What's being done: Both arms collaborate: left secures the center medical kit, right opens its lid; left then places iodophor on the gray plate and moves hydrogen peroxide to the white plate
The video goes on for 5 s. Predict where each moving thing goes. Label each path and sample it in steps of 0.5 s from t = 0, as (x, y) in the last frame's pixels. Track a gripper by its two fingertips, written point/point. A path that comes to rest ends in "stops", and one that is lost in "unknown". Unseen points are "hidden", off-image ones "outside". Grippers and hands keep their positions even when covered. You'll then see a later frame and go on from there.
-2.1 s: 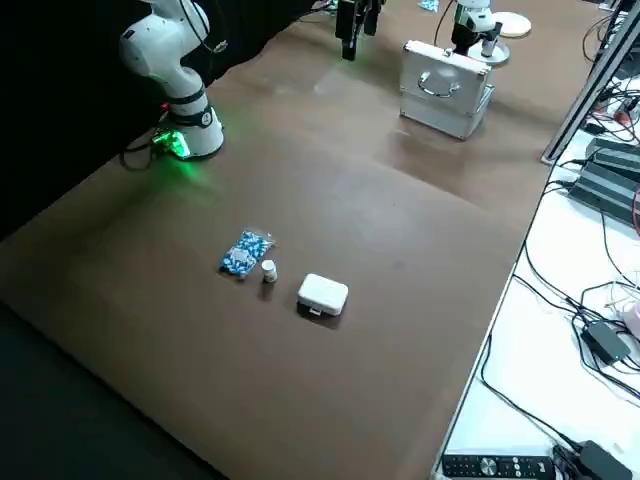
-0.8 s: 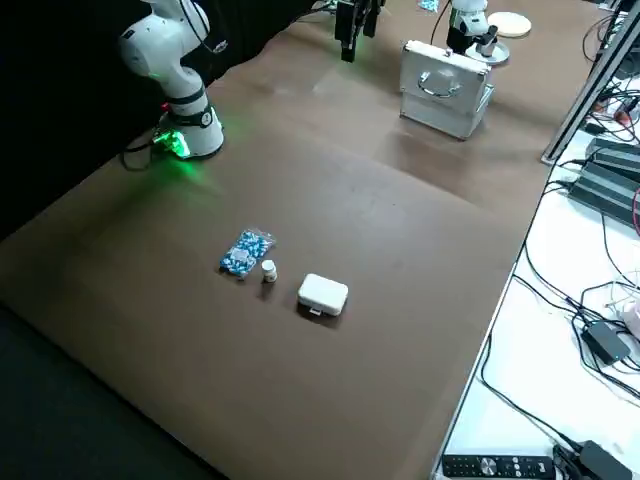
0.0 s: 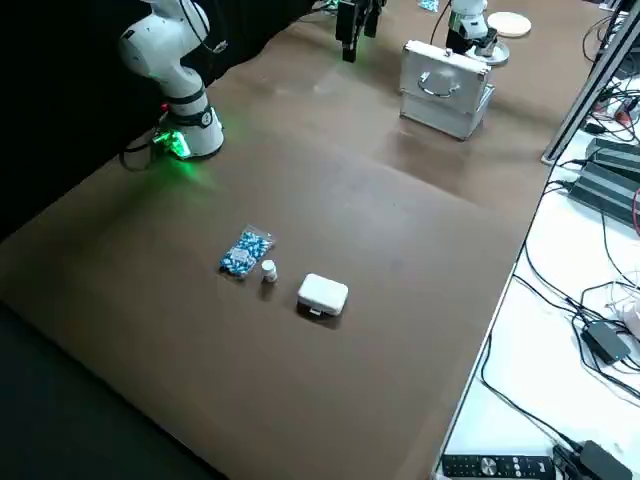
small white bottle with green label: hidden hidden hidden hidden hidden (482, 50) (504, 29) hidden hidden (526, 0) (520, 3)
right gripper: (449, 77)/(462, 72) (450, 77)/(462, 72) (452, 76)/(461, 73) (459, 67)/(468, 63) (466, 56)/(476, 52) (473, 46)/(483, 41) (495, 25)/(504, 20) outside outside outside outside

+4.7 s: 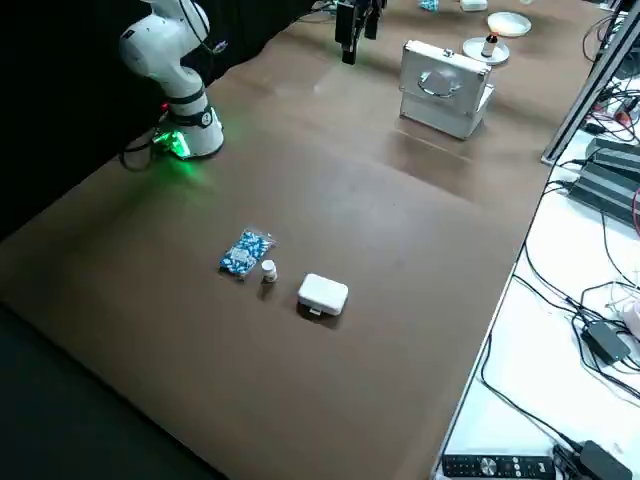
small white bottle with green label: (526, 0) (517, 4) (512, 7) (510, 9) stops
left gripper: (349, 63)/(370, 38) (349, 63)/(370, 38) (349, 63)/(370, 38) (349, 63)/(370, 38) (350, 62)/(371, 37) (352, 61)/(372, 36) (354, 60)/(374, 35) (357, 57)/(376, 31) (361, 53)/(379, 27) (363, 51)/(382, 25) (365, 50)/(384, 24)

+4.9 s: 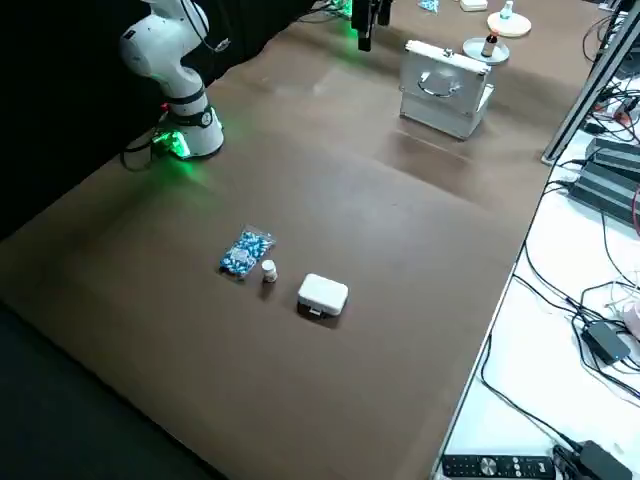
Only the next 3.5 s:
left gripper: (365, 50)/(384, 24) (366, 47)/(383, 21) (367, 44)/(383, 18) (367, 44)/(383, 18) (367, 44)/(383, 18) (366, 44)/(382, 18) (361, 46)/(380, 20) (352, 50)/(376, 23)

